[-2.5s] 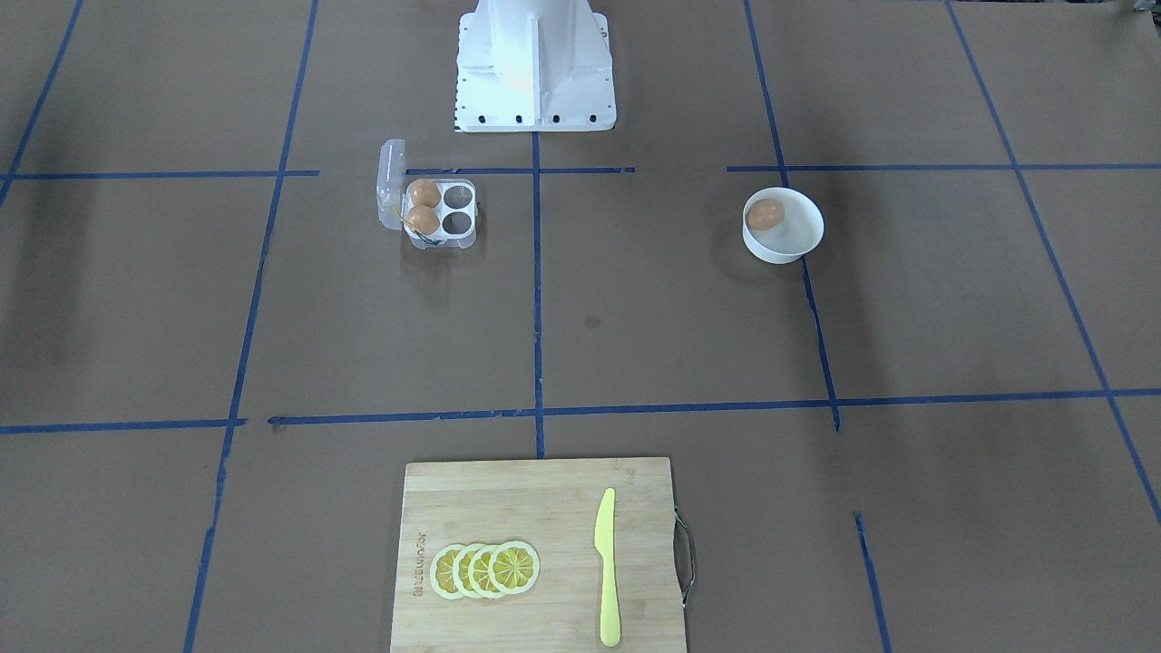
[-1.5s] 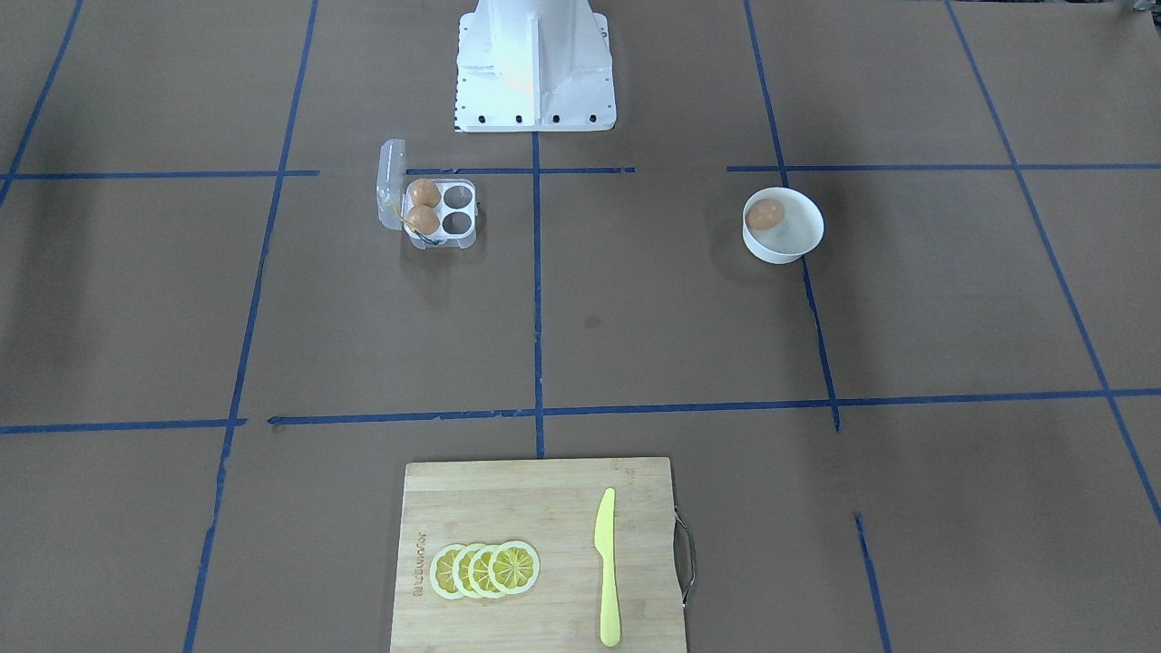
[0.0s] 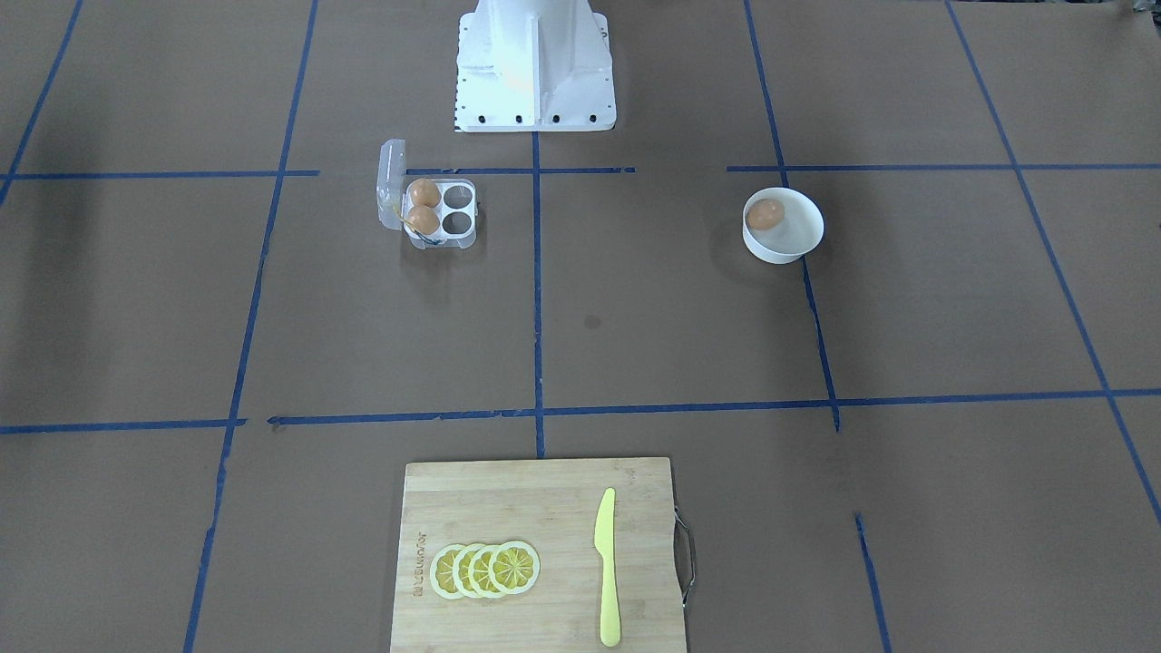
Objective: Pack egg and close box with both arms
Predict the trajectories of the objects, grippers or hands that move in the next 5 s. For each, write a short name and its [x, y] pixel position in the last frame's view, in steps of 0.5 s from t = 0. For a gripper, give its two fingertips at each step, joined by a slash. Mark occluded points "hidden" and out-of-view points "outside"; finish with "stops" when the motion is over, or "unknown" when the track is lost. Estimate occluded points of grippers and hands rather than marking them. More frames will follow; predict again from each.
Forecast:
brown egg: [766, 214] [766, 214] [766, 214] [766, 214] [766, 214] [766, 214] [768, 215] [779, 217] [790, 220] stops
robot's left gripper: outside [1101, 230]/[1027, 191] [956, 231]/[899, 186] [865, 231]/[827, 196] [811, 227]/[777, 195] [798, 234]/[770, 208] [793, 234]/[764, 208] [792, 235]/[763, 208] [802, 240]/[769, 211] stops

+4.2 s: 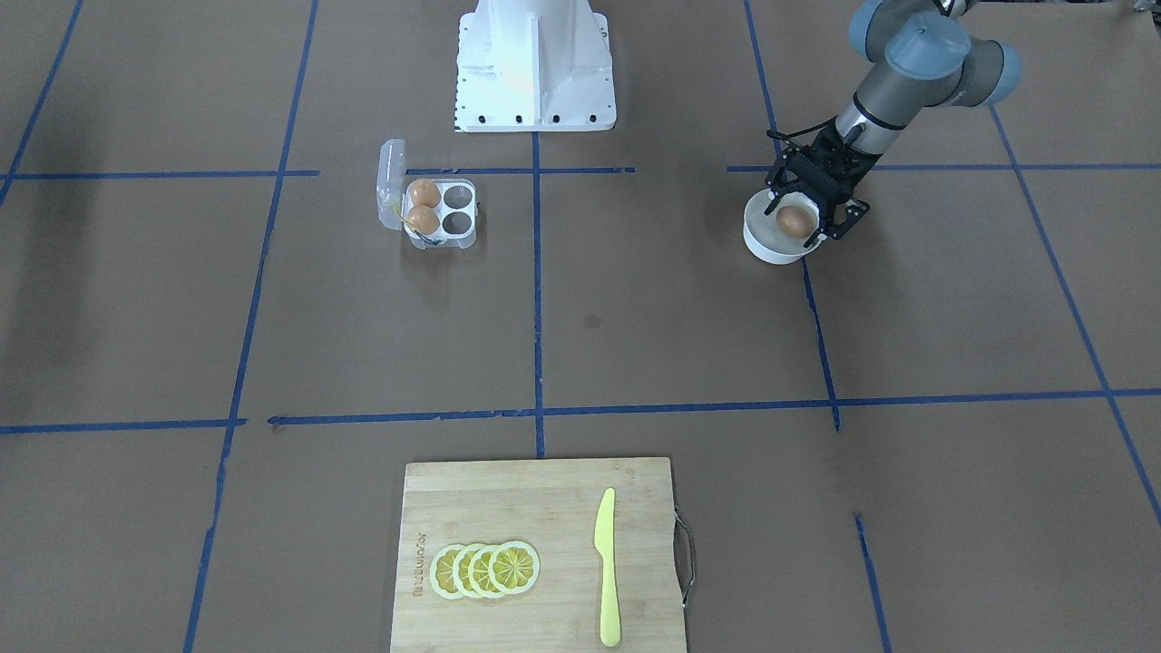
brown egg: [795, 221] [795, 221] [795, 220] [795, 219] [796, 221] [794, 224] [765, 230] [737, 236] [668, 227] [550, 200] [486, 189]
robot's left gripper: [805, 242]/[770, 213] [804, 243]/[769, 214] [805, 245]/[768, 214] [801, 242]/[765, 211] [807, 245]/[771, 215] [806, 243]/[777, 220] [820, 248]/[788, 224] [781, 256]/[747, 229] [684, 262]/[646, 237] [552, 213]/[519, 192] [484, 199]/[454, 179]

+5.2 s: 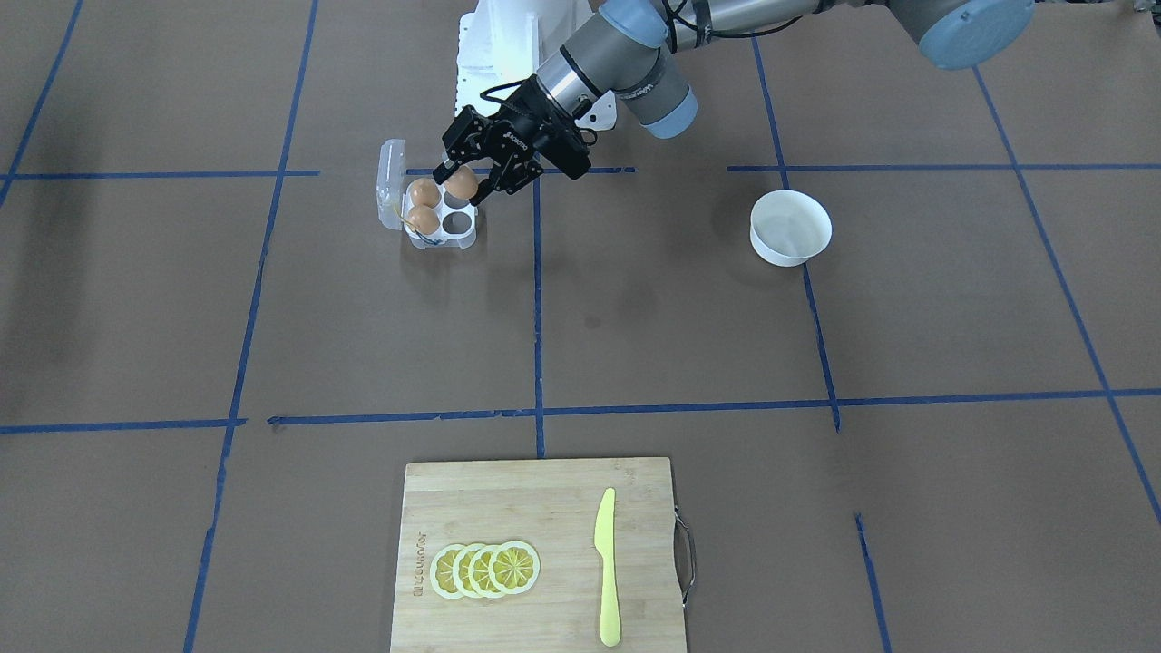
brown egg: [463, 185] [456, 190] [453, 191] [450, 192] [450, 192] [450, 193] [448, 203] [452, 214] stops
robot's left gripper: [471, 201]/[440, 181] [464, 211]/[433, 193] [464, 216]/[433, 199] [459, 210]/[428, 193] [459, 210]/[428, 192] [461, 210]/[429, 192] [466, 211]/[430, 191] [469, 211]/[429, 187] [487, 199]/[437, 168] [572, 219]/[511, 192] [787, 301]/[716, 271]

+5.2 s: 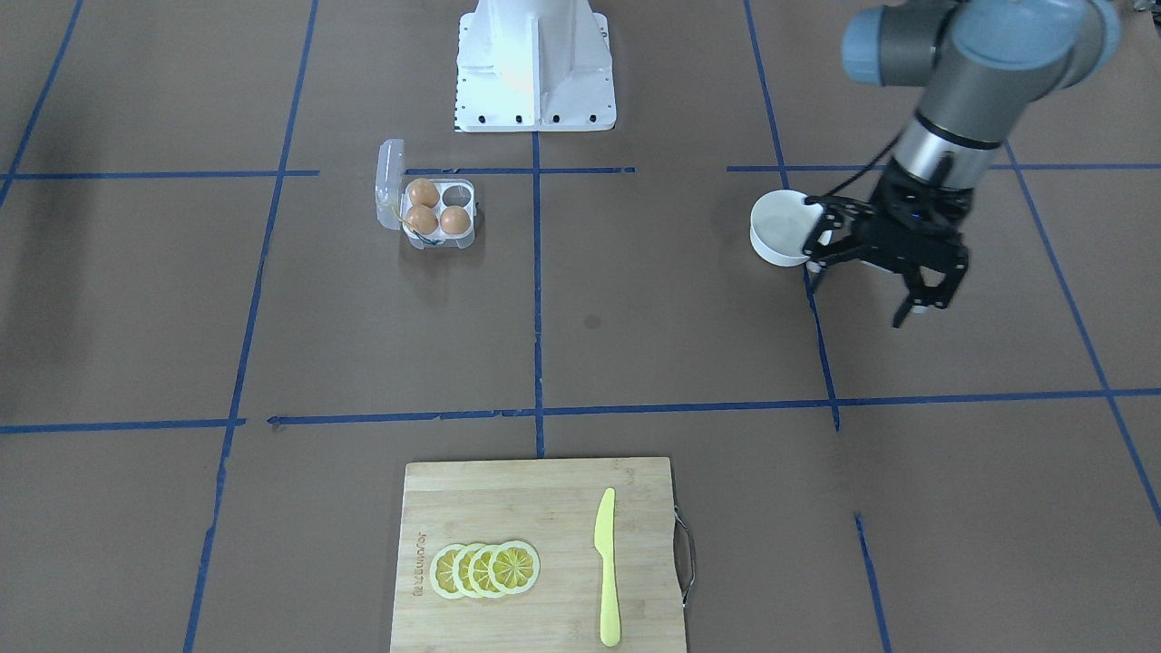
robot's left gripper: [889, 320]/[814, 289] outside/[1124, 305] outside outside stops
robot's right gripper: outside outside outside outside outside outside [175, 219]/[169, 220] [345, 203]/[345, 203] [429, 178]/[429, 178] [403, 199]/[403, 199] [239, 259]/[235, 259]

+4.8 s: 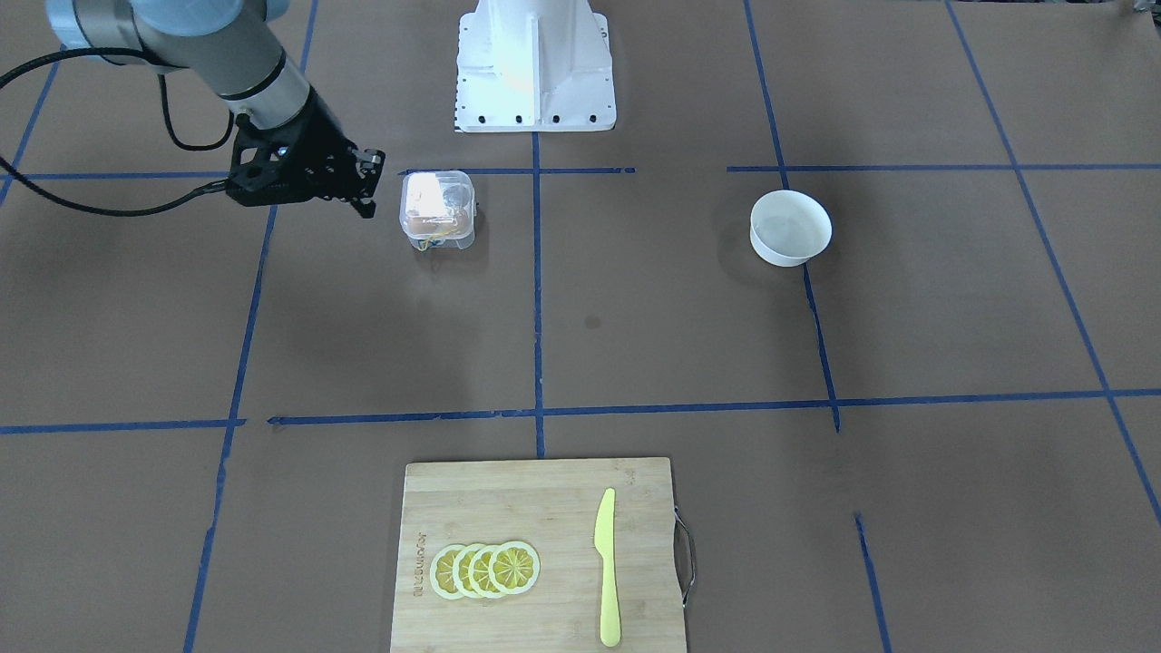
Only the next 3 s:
robot's right gripper: [329, 231]/[329, 231] [107, 290]/[96, 292] outside outside stops

